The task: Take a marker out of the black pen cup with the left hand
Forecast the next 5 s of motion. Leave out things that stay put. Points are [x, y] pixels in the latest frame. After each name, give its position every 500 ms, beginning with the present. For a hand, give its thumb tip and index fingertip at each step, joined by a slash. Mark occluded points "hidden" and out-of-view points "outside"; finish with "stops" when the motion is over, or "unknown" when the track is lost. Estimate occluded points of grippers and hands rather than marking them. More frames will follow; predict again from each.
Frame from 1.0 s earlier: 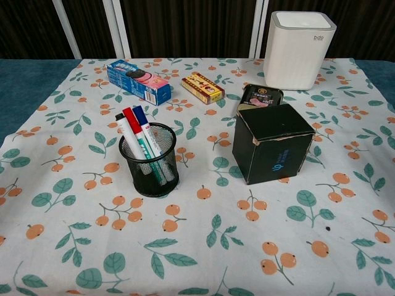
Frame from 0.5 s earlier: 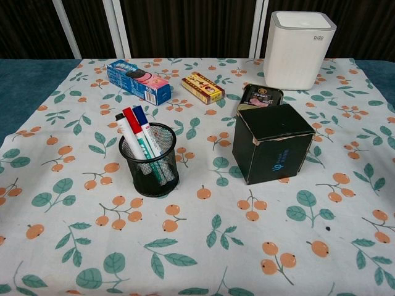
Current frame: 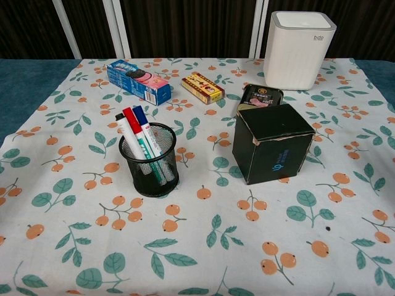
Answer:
white marker with black cap: [136, 151] [136, 151] [136, 151] [136, 151] [138, 151] [137, 149] [135, 148] [137, 150] [135, 150] [135, 149] [119, 120]
left robot hand: outside outside [41, 141]/[67, 96] [101, 150]/[119, 119] [112, 141]/[123, 118] [120, 137]/[132, 118] [120, 136]/[130, 120] [124, 135]/[131, 120] [123, 135]/[128, 123] [122, 134]/[127, 122] [104, 102]/[109, 90]

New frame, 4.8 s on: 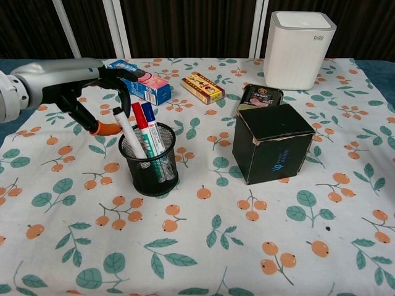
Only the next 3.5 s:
white marker with black cap: [134, 145] [98, 84] [57, 100] [49, 125] [81, 151] [97, 155] [106, 159] [106, 159]
left robot hand: [121, 128]/[127, 118] [78, 64]/[83, 49] [36, 80]/[40, 68] [30, 106]/[35, 96] [67, 131]/[75, 123] [71, 114]/[83, 96] [54, 75]/[70, 38] outside

